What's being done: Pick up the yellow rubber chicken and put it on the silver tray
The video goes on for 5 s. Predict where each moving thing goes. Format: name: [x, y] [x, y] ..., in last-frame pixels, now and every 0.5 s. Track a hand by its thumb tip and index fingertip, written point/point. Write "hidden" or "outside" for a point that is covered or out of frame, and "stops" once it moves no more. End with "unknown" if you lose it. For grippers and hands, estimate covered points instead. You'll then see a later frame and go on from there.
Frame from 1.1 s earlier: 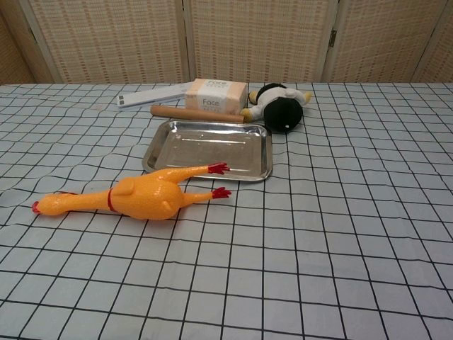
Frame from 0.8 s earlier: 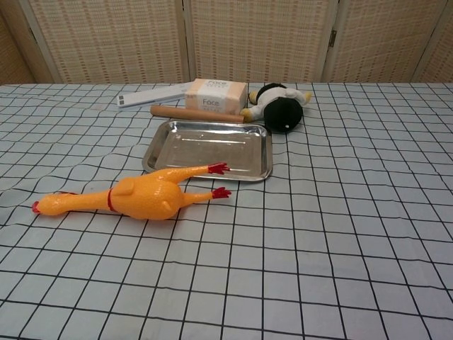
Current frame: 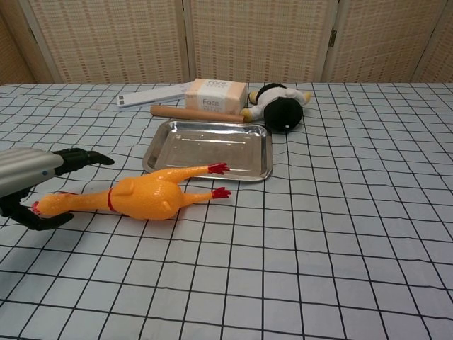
yellow rubber chicken: [137, 196] [137, 196] [137, 201] [144, 169] [165, 183] [192, 181] [185, 168] [189, 167] [196, 165] [194, 159] [190, 159]
left robot hand: [72, 215]/[113, 162] [101, 220]/[139, 171] [115, 211]/[134, 185] [122, 184]/[138, 152] [140, 196]/[160, 166] [167, 191]/[189, 162] [167, 177]/[185, 148] [173, 173]/[190, 146] [178, 167]/[195, 144] [177, 161]/[193, 138] [174, 160]/[190, 138]
right robot hand: outside outside outside outside [401, 193]/[344, 93] [282, 191]/[234, 112] [260, 197]/[224, 127] [241, 191]/[220, 138] [225, 183]/[216, 141] [226, 177]/[213, 131] [237, 191]/[209, 124]

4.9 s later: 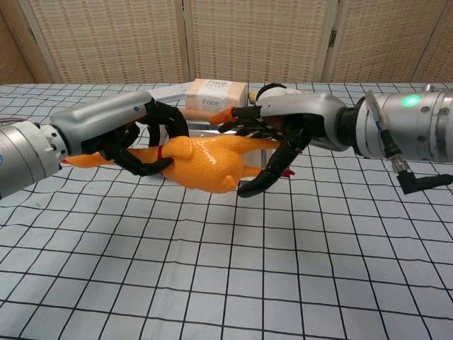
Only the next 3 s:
yellow rubber chicken: [188, 159] [199, 159] [201, 156] [198, 156] [189, 148] [194, 136] [205, 130]
left robot hand: [172, 160]/[188, 138] [180, 160]/[197, 137] [180, 156]/[197, 133] [178, 154]/[194, 133] [172, 145]/[184, 125] [180, 133]/[189, 116] [193, 129]/[200, 113]
right robot hand: [239, 193]/[210, 121] [232, 184]/[205, 137] [230, 168]/[222, 130] [237, 174]/[223, 127] [290, 157]/[253, 81] [356, 126]/[314, 46] [379, 127]/[338, 52]

